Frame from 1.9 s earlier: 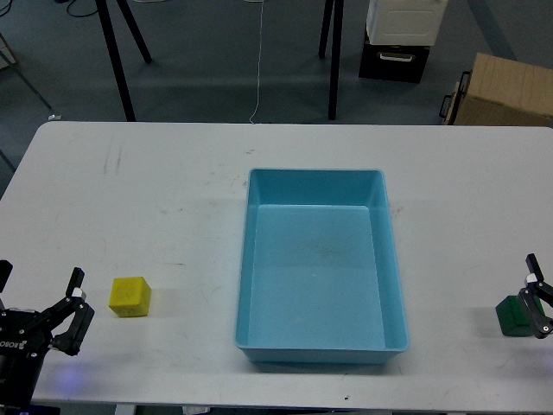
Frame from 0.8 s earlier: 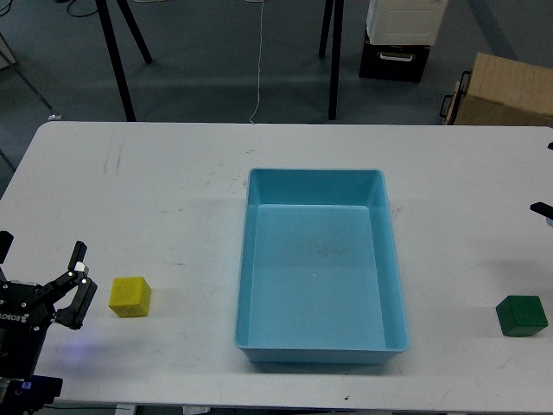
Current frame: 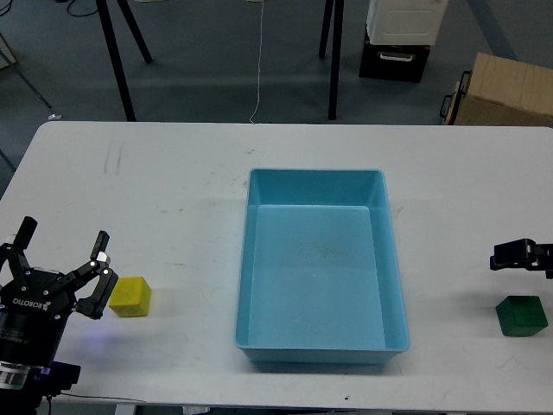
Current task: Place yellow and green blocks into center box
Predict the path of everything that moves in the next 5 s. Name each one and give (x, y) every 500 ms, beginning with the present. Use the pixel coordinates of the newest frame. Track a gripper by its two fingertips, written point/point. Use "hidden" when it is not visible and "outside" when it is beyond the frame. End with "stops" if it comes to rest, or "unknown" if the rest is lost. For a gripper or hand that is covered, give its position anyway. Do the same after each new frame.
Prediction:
green block: (521, 316) (521, 316) (521, 316) (521, 316) (463, 222) (362, 212) (316, 240) (308, 256) (304, 260) stops
robot's left gripper: (41, 218)/(108, 234) (52, 223)/(117, 240) (60, 227)/(124, 245) (66, 229)/(129, 247) (67, 230)/(130, 248) (75, 228)/(138, 246) (74, 221)/(138, 240) (75, 221)/(139, 240) (76, 212)/(139, 231) (72, 204)/(136, 224) (70, 204)/(134, 223)
robot's right gripper: (492, 278)/(544, 287) (507, 317)/outside (497, 326)/(549, 329) (490, 316)/(516, 317) (476, 268)/(476, 268) (328, 204)/(328, 204) (293, 255)/(322, 244) (281, 238)/(326, 224) outside/(364, 49) outside outside

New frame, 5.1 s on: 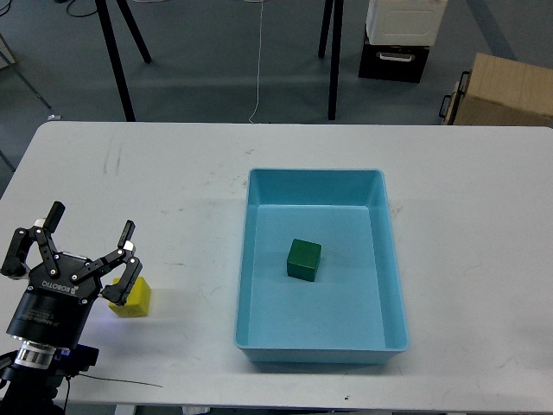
yellow block: (130, 297) (130, 297) (130, 297) (130, 297) (130, 297) (130, 297) (130, 297) (130, 297) (130, 297) (130, 297) (176, 216)
robot's left gripper: (69, 203)/(134, 223) (62, 187)/(129, 207) outside outside/(73, 58) (232, 118)/(198, 160) (159, 229)/(105, 233) (134, 279)/(81, 283) (150, 276)/(99, 280) (143, 284)/(92, 289) (132, 294)/(121, 294) (157, 204)/(157, 204)

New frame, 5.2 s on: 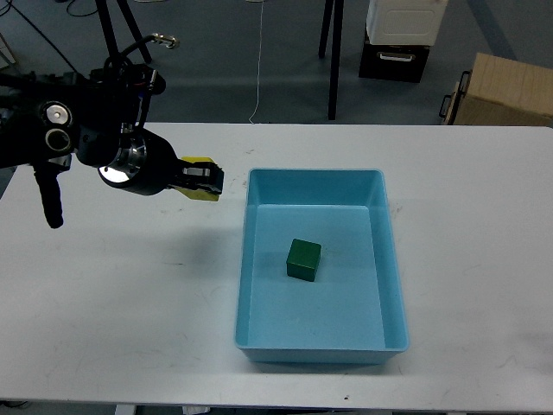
yellow block: (197, 179) (271, 211) (312, 240) (304, 245) (307, 250) stops
robot's left gripper: (204, 176)/(204, 176) (295, 215)/(295, 215) (303, 243)/(299, 241) (320, 247)/(285, 233) (324, 245)/(286, 229) (369, 125)/(315, 139) outside/(279, 35) outside/(110, 36) (13, 183)/(80, 198) (18, 262)/(81, 272) (23, 258)/(85, 268)
robot's right gripper: outside outside outside outside outside outside outside outside outside outside/(524, 238) outside/(530, 239)

